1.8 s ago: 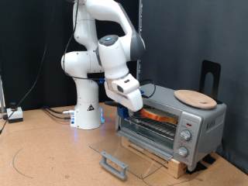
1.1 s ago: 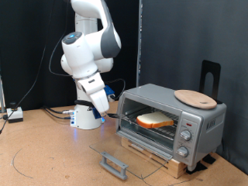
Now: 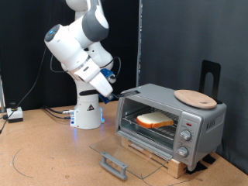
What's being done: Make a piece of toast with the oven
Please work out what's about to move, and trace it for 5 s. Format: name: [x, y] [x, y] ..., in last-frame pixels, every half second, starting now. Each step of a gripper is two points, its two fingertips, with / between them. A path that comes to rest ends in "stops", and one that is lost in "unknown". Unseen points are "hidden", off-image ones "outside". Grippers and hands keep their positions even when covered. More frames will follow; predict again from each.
black spatula with blue grip block: [108, 96] [116, 84] [127, 81] [139, 81] [147, 84] [152, 86] stops
gripper: [110, 98]/[105, 95] [118, 85]/[113, 83] [131, 81]/[123, 79] [144, 82]/[137, 80] [155, 84]/[148, 82] [157, 87]/[150, 85] [162, 77]/[149, 76] [158, 72]/[145, 71] [141, 75]/[128, 74] [123, 80]/[112, 78] [124, 79]/[121, 72]

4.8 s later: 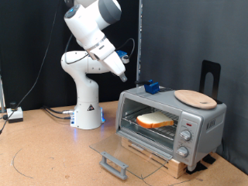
gripper: [124, 80]/[117, 75] [118, 79]/[120, 71] [105, 87]/[114, 71] [97, 91]/[107, 73] [78, 98]/[90, 80] [65, 106]/[78, 87] [66, 118]/[79, 98] [66, 129]/[78, 110] [69, 135]/[78, 115] [74, 151]/[84, 132] [78, 157]/[88, 138]

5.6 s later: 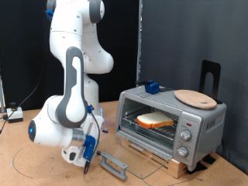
glass oven door with grey handle: [129, 156] [133, 147] [139, 138] [144, 129] [149, 122] stops
gripper: [99, 152]/[106, 134] [104, 136]/[108, 117] [110, 121]/[112, 101] [121, 111]/[121, 91] [130, 103]/[132, 84] [128, 102]/[131, 83] [111, 111]/[118, 92] [114, 109]/[120, 89] [117, 112]/[122, 90] [123, 114]/[126, 92] [125, 125]/[129, 101]

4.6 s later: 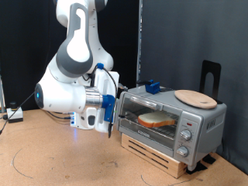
gripper: [123, 116]/[127, 92] [126, 124]/[130, 100] [129, 131]/[131, 106] [135, 142]/[137, 116] [146, 159]/[149, 134] [154, 174]/[157, 149] [168, 174]/[170, 151] [180, 164]/[181, 142] [179, 162]/[181, 140] [180, 156]/[181, 146] [181, 153]/[181, 151]

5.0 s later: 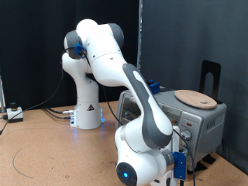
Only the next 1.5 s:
gripper: [181, 153]/[181, 151] [181, 154]/[180, 151] [181, 153]/[180, 151] [176, 163]/[175, 149]

